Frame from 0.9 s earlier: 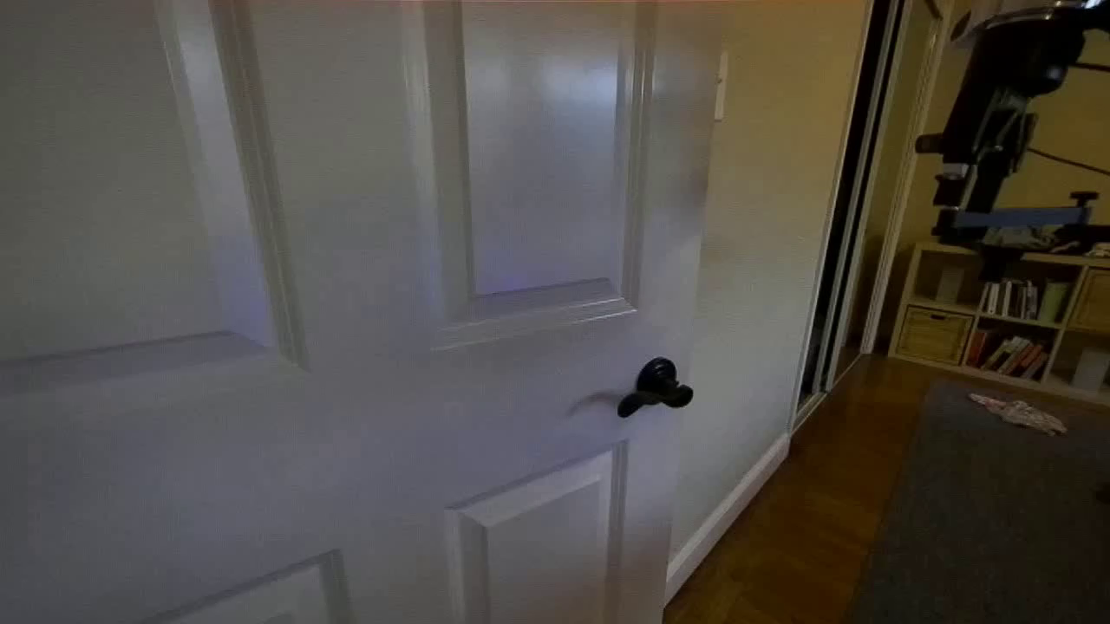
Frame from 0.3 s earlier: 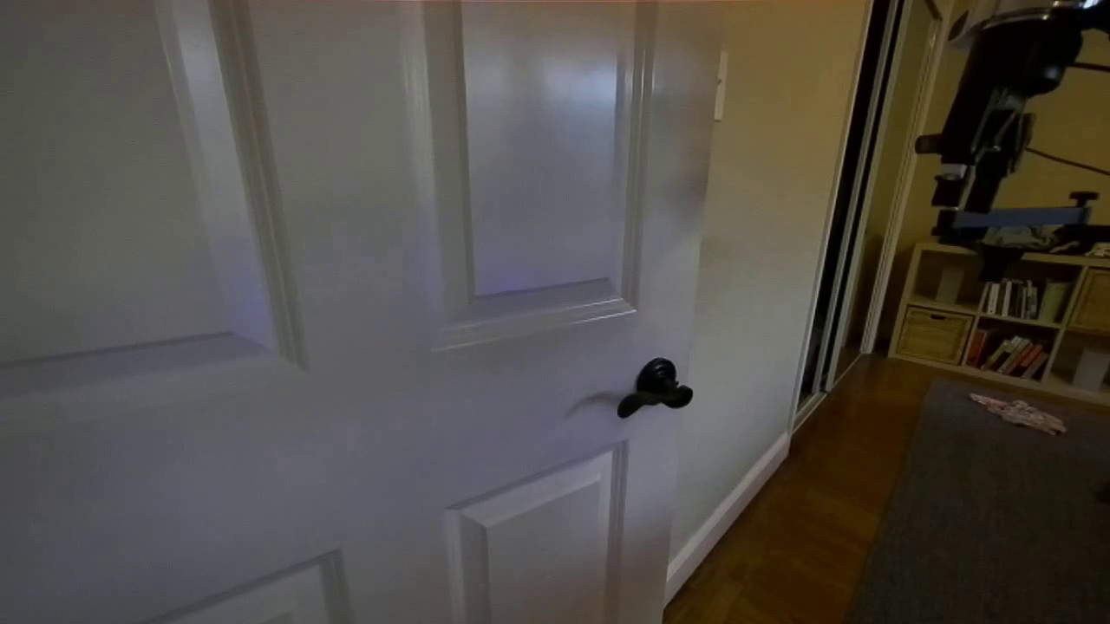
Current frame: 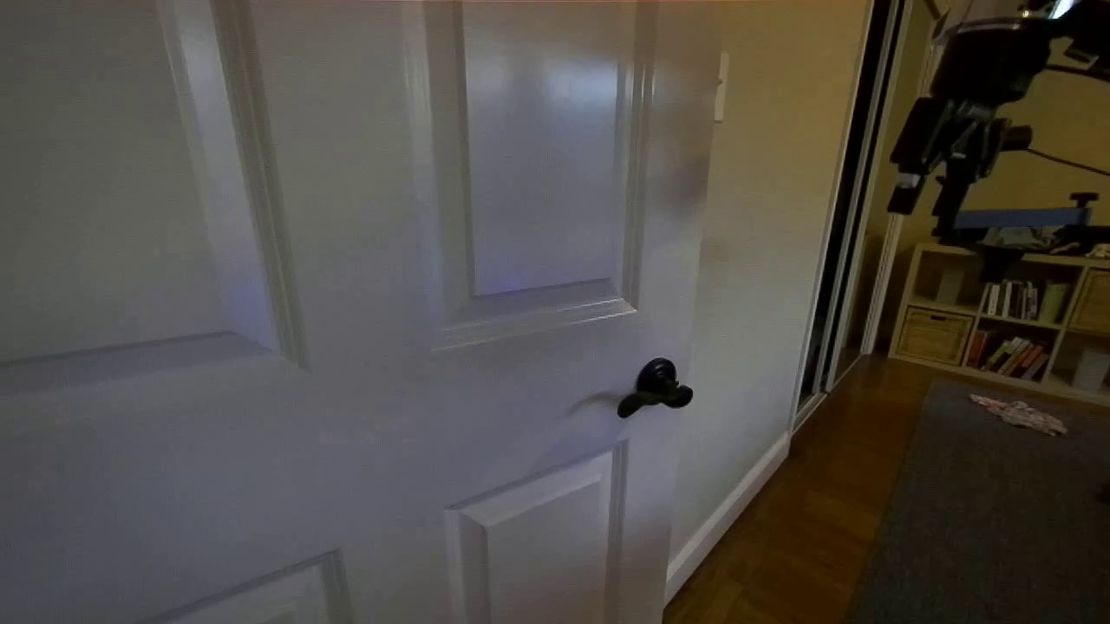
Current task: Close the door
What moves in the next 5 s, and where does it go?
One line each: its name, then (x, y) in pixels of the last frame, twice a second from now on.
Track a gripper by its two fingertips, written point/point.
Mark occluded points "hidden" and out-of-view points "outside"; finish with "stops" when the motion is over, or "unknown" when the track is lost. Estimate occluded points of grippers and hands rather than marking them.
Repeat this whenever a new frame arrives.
white panelled door: (349, 307) (349, 307) (349, 307) (349, 307) (349, 307) (344, 307) (334, 307) (318, 307) (307, 307) stops
gripper: (942, 215)/(901, 212) (888, 238)/(837, 237) (815, 253)/(791, 252) (735, 240)/(734, 240) (696, 218)/(694, 217) (673, 209)/(671, 209) (650, 207)/(648, 207) (630, 207)/(628, 207) (608, 206)/(606, 205) (592, 205)/(590, 205) (582, 206)/(580, 205)

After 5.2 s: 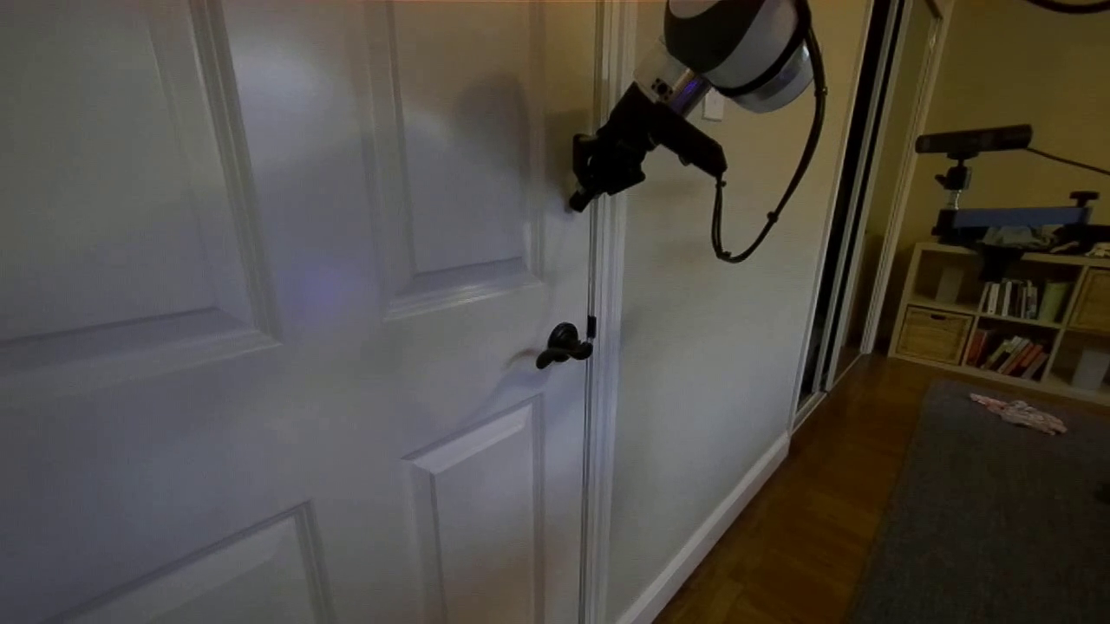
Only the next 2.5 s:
gripper: (576, 207)/(574, 206) (576, 210)/(575, 210) (616, 226)/(614, 226) (729, 253)/(724, 253) (816, 273)/(795, 277) (842, 268)/(811, 274)

